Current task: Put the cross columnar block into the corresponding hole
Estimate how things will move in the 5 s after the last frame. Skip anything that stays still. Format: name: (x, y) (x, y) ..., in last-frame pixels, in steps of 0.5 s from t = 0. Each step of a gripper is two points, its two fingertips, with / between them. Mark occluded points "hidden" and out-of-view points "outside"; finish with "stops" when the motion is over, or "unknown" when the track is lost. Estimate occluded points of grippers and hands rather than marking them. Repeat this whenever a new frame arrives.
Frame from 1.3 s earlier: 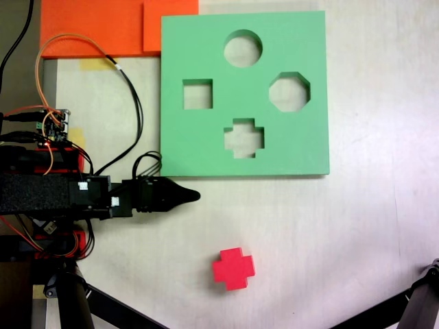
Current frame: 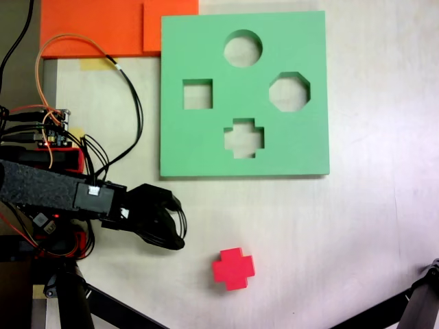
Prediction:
red cross-shaped block: (233, 269) (233, 269) (233, 269) (233, 269) (234, 269) (232, 259) (229, 247) (238, 171) (244, 136) (243, 134) (243, 132)
gripper: (196, 243)/(187, 214) (200, 246)/(190, 211) (235, 288)/(214, 223) (244, 300)/(223, 238) (243, 308)/(224, 248) (240, 295)/(227, 254) (231, 267)/(221, 227) (241, 190)/(230, 151) (250, 157)/(235, 121) (248, 153)/(234, 117) (247, 148)/(233, 114)

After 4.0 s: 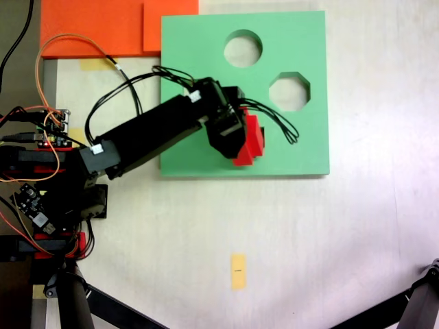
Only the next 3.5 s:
gripper: (250, 157)/(235, 121) (248, 153)/(234, 117) (247, 148)/(233, 114) (250, 152)/(236, 117) (255, 168)/(234, 115) (198, 173)/(180, 144) (232, 211)/(217, 200) (202, 203)/(183, 199)

